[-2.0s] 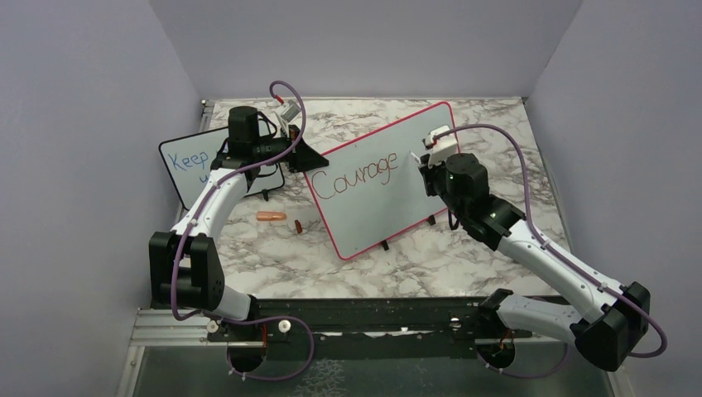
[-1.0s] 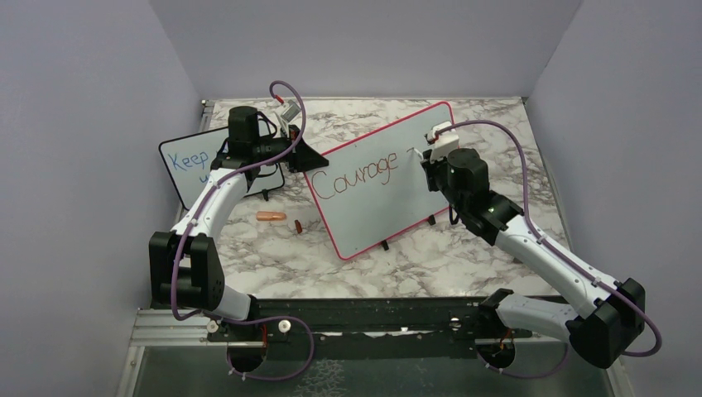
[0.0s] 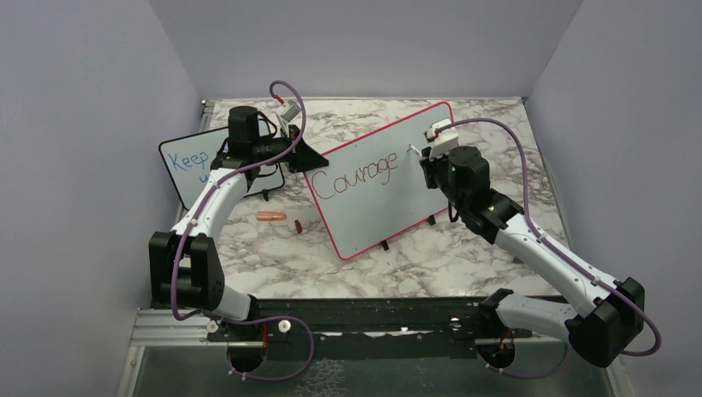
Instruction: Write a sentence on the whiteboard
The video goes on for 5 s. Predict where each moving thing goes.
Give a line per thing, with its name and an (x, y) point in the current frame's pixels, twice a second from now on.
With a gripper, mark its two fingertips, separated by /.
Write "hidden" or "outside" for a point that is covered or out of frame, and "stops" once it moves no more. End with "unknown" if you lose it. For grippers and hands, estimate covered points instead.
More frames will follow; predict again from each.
white marker pen: (423, 157) (424, 162) (426, 169) (428, 168) (430, 163) (431, 160) (430, 163) (432, 165) (435, 165) (436, 161) (433, 158)
robot's right gripper: (423, 159)/(426, 157) (423, 161)/(426, 159) (425, 171)/(428, 170) (429, 169)/(431, 168) (429, 164)/(432, 163) (430, 159)/(433, 158) (428, 165)/(431, 164) (431, 170)/(434, 169) (435, 167)/(438, 166) (434, 159)/(437, 158) (429, 159)/(432, 158)

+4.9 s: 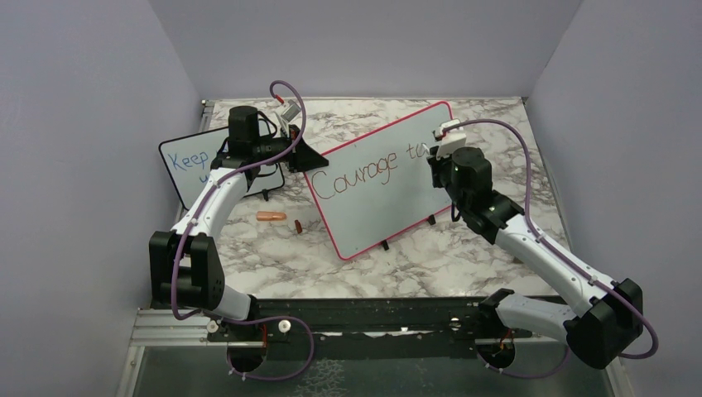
white marker pen: (433, 158) (431, 160) (430, 167) (419, 182) (393, 213) (378, 219) (366, 223) (363, 223) (362, 224) (362, 227) (362, 229)
robot's right gripper: (430, 159)/(433, 158) (427, 159)/(430, 158) (431, 165)/(434, 164) (419, 179)/(422, 178) (390, 212)/(393, 210) (375, 222)/(378, 220) (367, 220)/(370, 218) (365, 221)/(367, 219) (365, 220)/(368, 218) (368, 225)/(371, 223) (371, 232)/(373, 230)

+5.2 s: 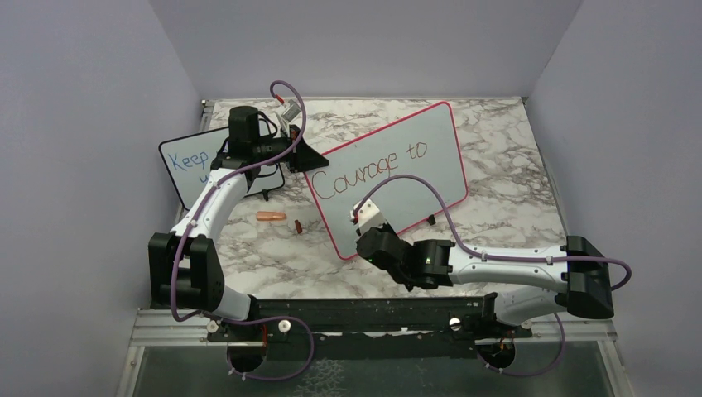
white marker pen: (362, 230) (364, 228) (366, 227) (367, 227) (367, 230) (366, 231) (368, 230) (378, 223) (379, 222) stops
robot's right gripper: (371, 233)/(374, 232) (370, 229)/(372, 228) (370, 226)/(372, 224) (374, 226)/(377, 224) (375, 231)/(378, 229) (374, 234)/(376, 232) (372, 232)/(375, 230) (380, 227)/(383, 225) (382, 225)/(385, 223) stops

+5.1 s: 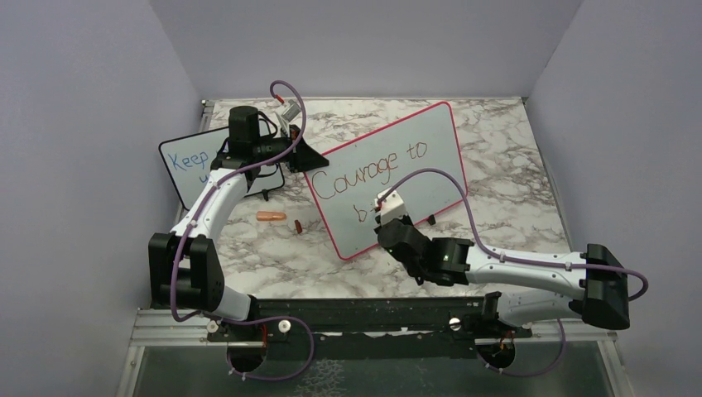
white marker pen: (382, 218) (382, 217) (380, 217) (378, 217) (378, 219) (379, 221) (382, 222) (391, 215) (403, 207) (404, 202) (404, 201)
robot's right gripper: (386, 221)/(389, 219) (387, 219)/(390, 217) (386, 218)/(389, 216) (381, 217)/(384, 216) (379, 220)/(381, 219) (382, 226)/(385, 224) (387, 226)/(390, 225) (394, 224)/(397, 222) (406, 210)/(409, 209) (403, 204)/(405, 203) (403, 203)/(406, 202)

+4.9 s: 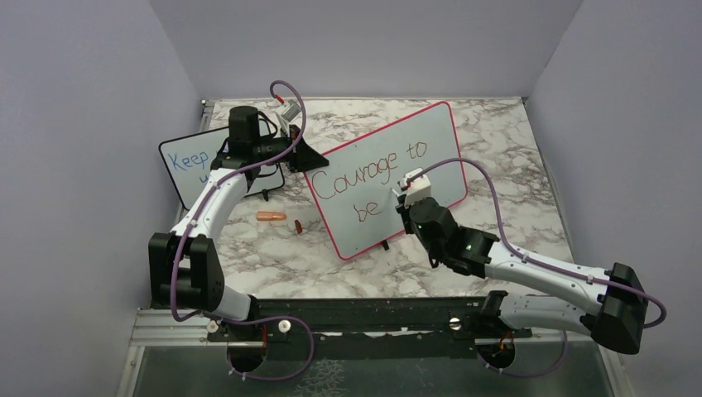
robot's right gripper: (403, 203)/(406, 202) (407, 210)/(410, 209) (410, 210)/(413, 208) (412, 204)/(415, 203) (410, 199)/(413, 198) (409, 202)/(412, 201) (408, 211)/(411, 210) (407, 219)/(410, 218) (413, 209)/(416, 207) (415, 200)/(418, 199) (415, 198)/(418, 197)

